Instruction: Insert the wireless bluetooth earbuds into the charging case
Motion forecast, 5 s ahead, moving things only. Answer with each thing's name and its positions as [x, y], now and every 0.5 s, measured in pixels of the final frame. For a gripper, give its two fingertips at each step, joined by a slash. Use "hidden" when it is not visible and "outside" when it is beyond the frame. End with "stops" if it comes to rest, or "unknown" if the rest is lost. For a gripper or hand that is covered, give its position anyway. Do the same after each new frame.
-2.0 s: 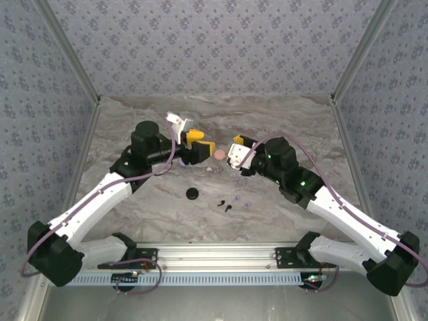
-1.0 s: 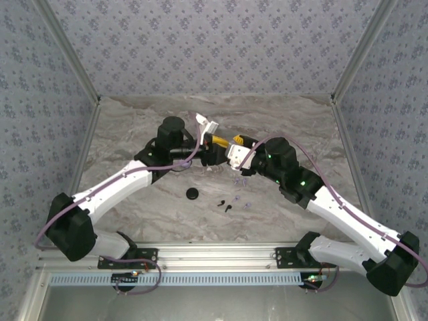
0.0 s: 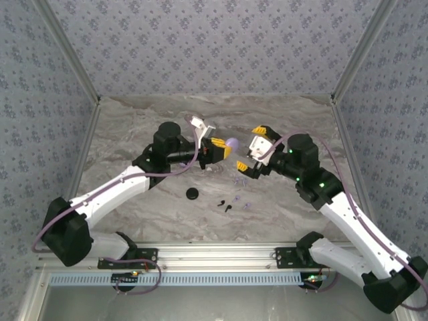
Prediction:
purple charging case: [232, 144] [227, 142] [227, 142] [225, 140] [221, 145] [212, 144] stops
robot's left gripper: [229, 146]/[230, 148] [223, 144]/[225, 147] [224, 146]/[225, 148] [223, 145]/[225, 148] [219, 150]/[221, 153] [210, 149]/[212, 152] stops
robot's right gripper: [238, 160]/[253, 134] [236, 157]/[249, 134] [232, 143]/[245, 122] [229, 136]/[243, 115] [240, 136]/[258, 118] [245, 164]/[261, 163] [241, 176]/[253, 175] [240, 175]/[249, 173] [241, 178]/[249, 176] stops

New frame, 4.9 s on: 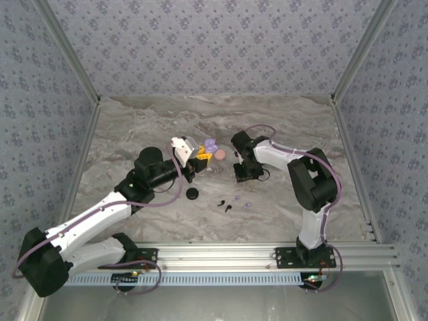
purple charging case: [211, 146] [217, 145] [222, 144] [225, 143] [229, 142] [231, 141] [231, 141] [232, 143] [232, 144] stops
first purple earbud: [244, 182] hidden hidden hidden hidden [234, 137] [235, 138] [235, 139] stops
robot's left gripper: [209, 151]/[210, 154] [209, 151]/[211, 153] [220, 149]/[221, 151] [227, 145]/[228, 147] [230, 145]/[230, 148] [230, 145]/[230, 148] [230, 145]/[230, 147] [231, 147]/[232, 150] stops
robot's right gripper: [241, 180]/[247, 179] [246, 177]/[251, 177] [254, 136]/[258, 135] [241, 133]/[244, 130] [236, 135]/[239, 132] [233, 137]/[236, 134] [236, 138]/[239, 135] stops

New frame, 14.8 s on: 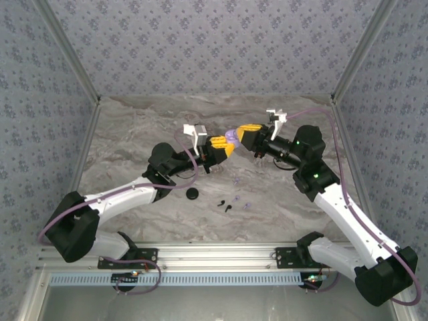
purple charging case: [233, 138] [233, 138] [233, 138] [232, 138] [233, 138] [232, 138] [232, 138] [225, 138] [206, 137] [202, 140] [201, 140]
first purple earbud: [236, 135] [236, 135] [236, 134] [237, 135] [237, 136] [237, 136] [236, 136] [228, 137] [209, 137] [205, 140] [205, 140]
robot's left gripper: [232, 142]/[233, 144] [232, 142]/[233, 144] [232, 142]/[233, 144] [232, 141]/[233, 143] [231, 141]/[232, 143] [231, 141]/[232, 143] [231, 141]/[232, 143] [226, 142]/[227, 144] [202, 144]/[205, 146] stops
robot's right gripper: [238, 130]/[240, 128] [238, 129]/[240, 127] [237, 128]/[239, 126] [237, 128]/[239, 126] [239, 130]/[242, 128] [239, 131]/[241, 129] [238, 133]/[241, 130] [248, 129]/[258, 125] [240, 173]/[253, 174] [232, 181]/[244, 181] [230, 180]/[238, 180]

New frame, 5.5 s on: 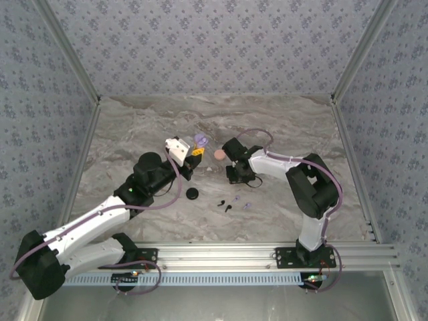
purple charging case: [201, 140] [206, 144] [227, 146] [229, 148] [229, 148] [229, 149] [229, 148] stops
first purple earbud: [204, 140] [209, 144] [230, 145] [231, 147] hidden hidden hidden hidden [233, 144] stops
robot's left gripper: [199, 146]/[202, 148] [204, 149]/[206, 152] [224, 151]/[225, 153] [228, 153]/[229, 156] stops
robot's right gripper: [233, 180]/[238, 180] [235, 158]/[240, 157] [239, 136]/[244, 134] [231, 139]/[235, 136] [230, 143]/[234, 141] [230, 146]/[234, 143] [226, 149]/[232, 144] [242, 136]/[256, 129] [234, 142]/[247, 136] [230, 147]/[244, 140] [231, 147]/[245, 140]

